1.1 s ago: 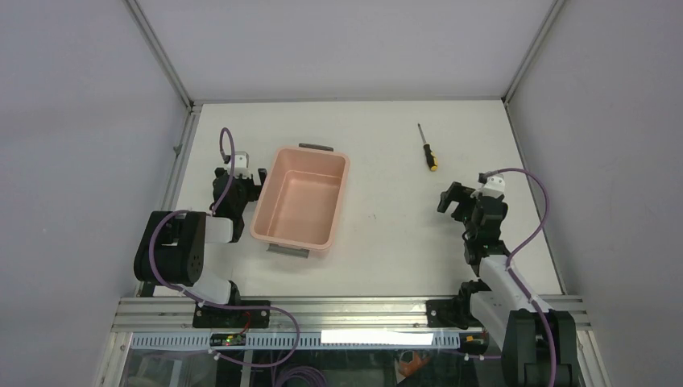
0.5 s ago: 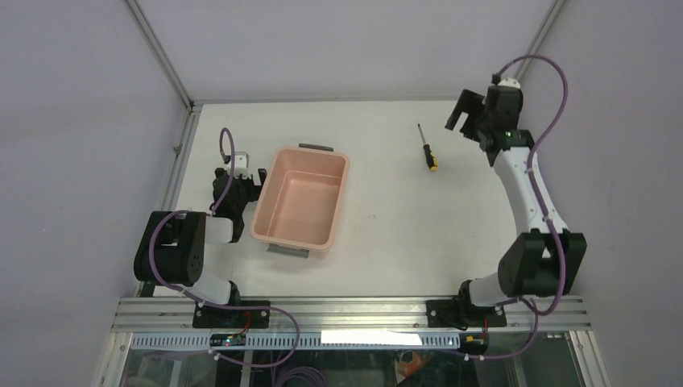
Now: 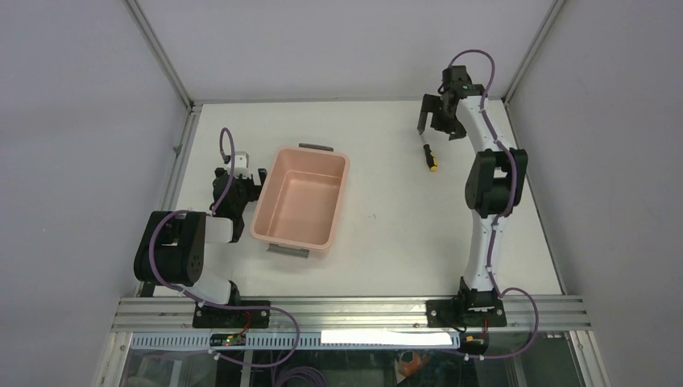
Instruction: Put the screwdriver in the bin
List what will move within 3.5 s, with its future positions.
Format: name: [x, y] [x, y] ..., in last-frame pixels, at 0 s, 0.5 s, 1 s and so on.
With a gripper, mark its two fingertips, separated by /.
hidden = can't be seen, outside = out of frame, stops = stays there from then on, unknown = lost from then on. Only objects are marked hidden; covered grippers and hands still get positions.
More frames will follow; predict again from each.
black and yellow screwdriver: [427, 150] [430, 147] [445, 138] [411, 147] [315, 173] [306, 205] [303, 212] [301, 214]
robot's right gripper: [423, 132]/[449, 137] [429, 157]/[433, 157] [438, 148]/[442, 149] [411, 150]/[416, 150] [315, 184]/[320, 183] [306, 214]/[311, 213] [298, 215]/[317, 209] [343, 137]/[376, 130]

